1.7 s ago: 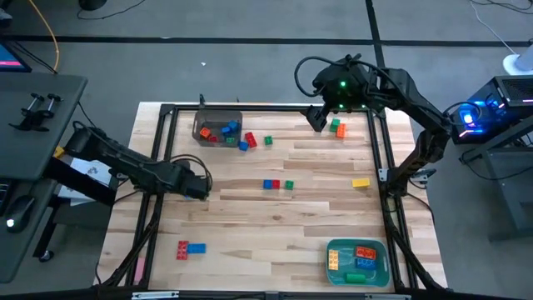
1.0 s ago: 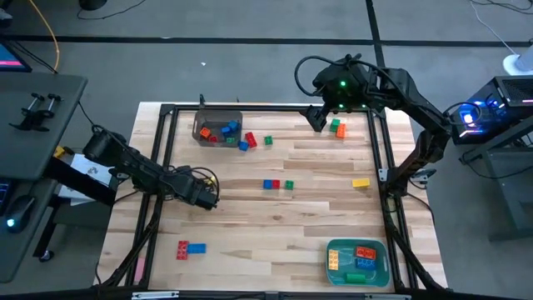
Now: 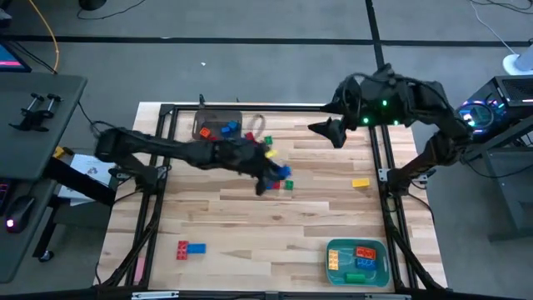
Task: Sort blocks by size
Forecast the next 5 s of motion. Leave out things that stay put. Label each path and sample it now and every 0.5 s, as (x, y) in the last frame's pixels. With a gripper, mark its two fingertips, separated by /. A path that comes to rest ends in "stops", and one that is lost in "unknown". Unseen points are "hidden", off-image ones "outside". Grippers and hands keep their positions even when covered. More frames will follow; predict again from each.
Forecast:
large blue brick: (282, 172) (317, 217) (346, 255) (349, 260) stops
large blue brick: (197, 248) (197, 248) (197, 248) (197, 248) hidden (197, 248) hidden hidden (266, 204) (315, 246) (331, 250)
robot's left gripper: (283, 172)/(284, 177) (326, 241)/(325, 246) (351, 251)/(350, 263) (320, 234)/(318, 252) (239, 235)/(237, 254) (197, 239)/(192, 257) (198, 241)/(196, 259) (202, 242)/(201, 247) (268, 204)/(269, 209) (319, 241)/(319, 247) (343, 246)/(343, 258)
robot's right gripper: (309, 127)/(319, 110) (307, 136)/(319, 118) (307, 137)/(318, 118) (307, 137)/(318, 118) (310, 139)/(320, 119) (301, 146)/(312, 127) (293, 152)/(306, 132) (294, 153)/(306, 133) (293, 151)/(307, 133) stops

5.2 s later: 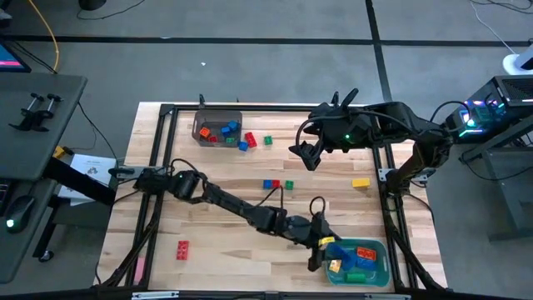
large orange brick: hidden hidden hidden hidden (341, 131) (340, 131) (340, 132) (343, 139) (345, 183) (352, 250) (357, 262)
robot's left gripper: (342, 242)/(342, 259) (282, 233)/(280, 251) (222, 222)/(225, 233) (224, 199)/(225, 214) (215, 147)/(222, 155) (214, 130)/(223, 139) (217, 132)/(226, 142) (212, 127)/(218, 137) (195, 115)/(201, 125) stops
robot's right gripper: (290, 148)/(304, 132) (292, 151)/(305, 133) (309, 144)/(329, 133) (332, 142)/(352, 140) (334, 134)/(351, 134) (334, 133)/(350, 134) (335, 135)/(346, 135) (345, 141)/(352, 140) (336, 182)/(339, 181) (371, 269)/(375, 265) (368, 276)/(377, 267)

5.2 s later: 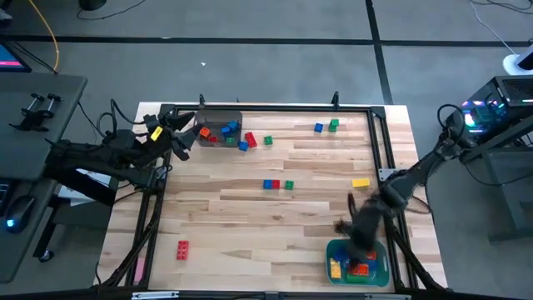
large green brick: (334, 125) (334, 125) (334, 125) (334, 125) (334, 125) (328, 119) (342, 209) (354, 254) (365, 257) (372, 255) (372, 255)
robot's right gripper: (347, 273)/(353, 266) (319, 134)/(332, 136) (326, 120)/(340, 118) (328, 122)/(342, 121) (330, 122)/(338, 122) (325, 116)/(331, 115) (337, 204)/(340, 201) (346, 258)/(351, 252) (351, 257)/(357, 247) (352, 189)/(359, 179) (367, 182)/(369, 171)

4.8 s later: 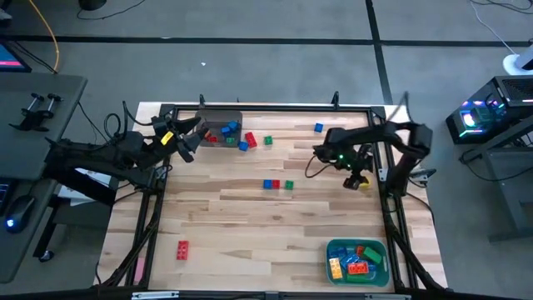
large yellow brick: (361, 182) (361, 182) (361, 182) (361, 182) (361, 192) (360, 237) (353, 267) (343, 272) (343, 272) hidden hidden
robot's left gripper: (201, 117)/(207, 127) (201, 118)/(207, 127) (202, 118)/(208, 127) (202, 119)/(207, 127) (202, 118)/(208, 128) (201, 117)/(208, 128) (202, 119)/(209, 130) (202, 119)/(206, 128) (208, 123)/(211, 129) (215, 129)/(219, 132) (222, 138)/(222, 143)
robot's right gripper: (368, 183)/(372, 173) (365, 184)/(365, 173) (370, 189)/(370, 178) (367, 189)/(367, 179) (365, 188)/(366, 181) (341, 239)/(343, 233) (359, 272)/(364, 263) (334, 243)/(337, 232) (316, 131)/(329, 123) (311, 125)/(321, 114) (316, 133)/(324, 122)

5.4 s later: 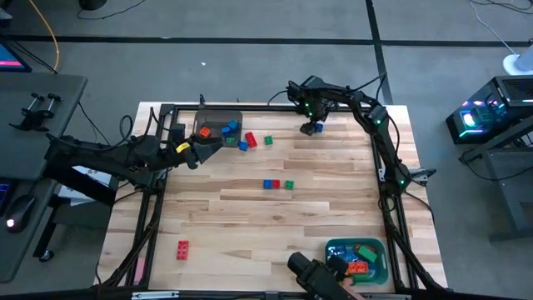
large green brick: (367, 253) (362, 250) (357, 246) stops
small blue block: (318, 127) (319, 127) (321, 127) (322, 119) hidden hidden (229, 127) (229, 129) (236, 132) stops
robot's left gripper: (222, 138)/(222, 143) (223, 140)/(223, 146) (223, 141)/(223, 147) (223, 141)/(223, 147) (223, 141)/(223, 147) (223, 141)/(223, 147) (222, 139)/(221, 145) (223, 139)/(221, 145) (234, 145)/(238, 151) (252, 149)/(258, 159) (252, 134)/(252, 134)
robot's right gripper: (317, 133)/(323, 123) (317, 132)/(323, 124) (322, 129)/(323, 127) (321, 121)/(321, 121) (292, 134)/(292, 134) (240, 129)/(240, 129) (230, 126)/(230, 126) (228, 128)/(232, 127) (243, 104)/(250, 102) (274, 88)/(282, 82) (276, 94)/(284, 87)

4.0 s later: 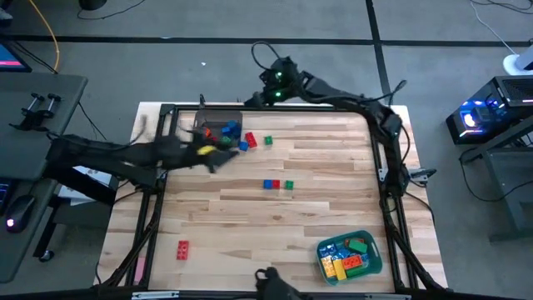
red brick: (250, 139) (250, 140) (250, 140) (250, 143) (250, 156) (249, 168) (249, 173) stops
robot's left gripper: (234, 145)/(238, 151) (252, 149)/(258, 159) (252, 134)/(252, 134) (250, 136)/(250, 136) (256, 151)/(256, 151) (250, 166)/(250, 166) (256, 167)/(256, 168) (241, 169)/(248, 174) (243, 168)/(254, 174) (243, 171)/(254, 175) (248, 172)/(252, 174)
robot's right gripper: (243, 104)/(250, 102) (274, 88)/(282, 82) (276, 94)/(284, 87) (276, 95)/(284, 88) stops

